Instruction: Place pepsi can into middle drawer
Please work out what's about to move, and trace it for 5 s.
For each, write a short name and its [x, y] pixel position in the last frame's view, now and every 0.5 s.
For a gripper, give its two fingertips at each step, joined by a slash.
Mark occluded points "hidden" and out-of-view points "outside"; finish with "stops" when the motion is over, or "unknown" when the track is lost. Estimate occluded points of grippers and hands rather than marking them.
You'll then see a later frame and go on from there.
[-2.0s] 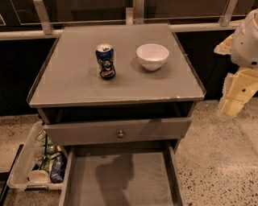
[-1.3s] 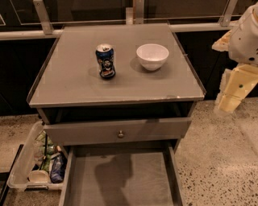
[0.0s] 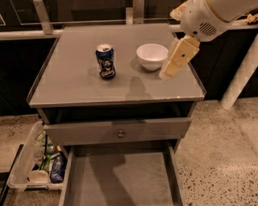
robot gripper with yellow fingers: [164, 76]/[171, 14] [150, 77]/[159, 19] [137, 77]/[147, 24] [127, 77]/[138, 30] [116, 77]/[126, 35] [107, 76]/[118, 37] [99, 74]/[110, 38] [98, 70]/[105, 43] [97, 65]/[101, 49] [99, 65]/[103, 48] [102, 65]/[105, 47]

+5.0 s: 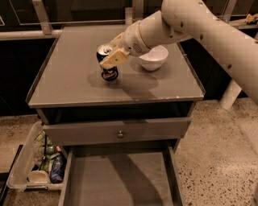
blue Pepsi can: [107, 62] [120, 67] [135, 76] [150, 96] [150, 110] [146, 123] [141, 144] [142, 148] [138, 151] [133, 155] [127, 159]
robot gripper with yellow fingers: [102, 65]/[105, 47] [113, 71]/[119, 50] [129, 82]/[137, 56] [142, 102]/[150, 77] [143, 117]/[150, 92] [139, 129]/[146, 106] [135, 150]/[142, 129] [135, 154]/[142, 134] [131, 157]/[139, 139] [126, 160]/[134, 143] [121, 163]/[129, 148]

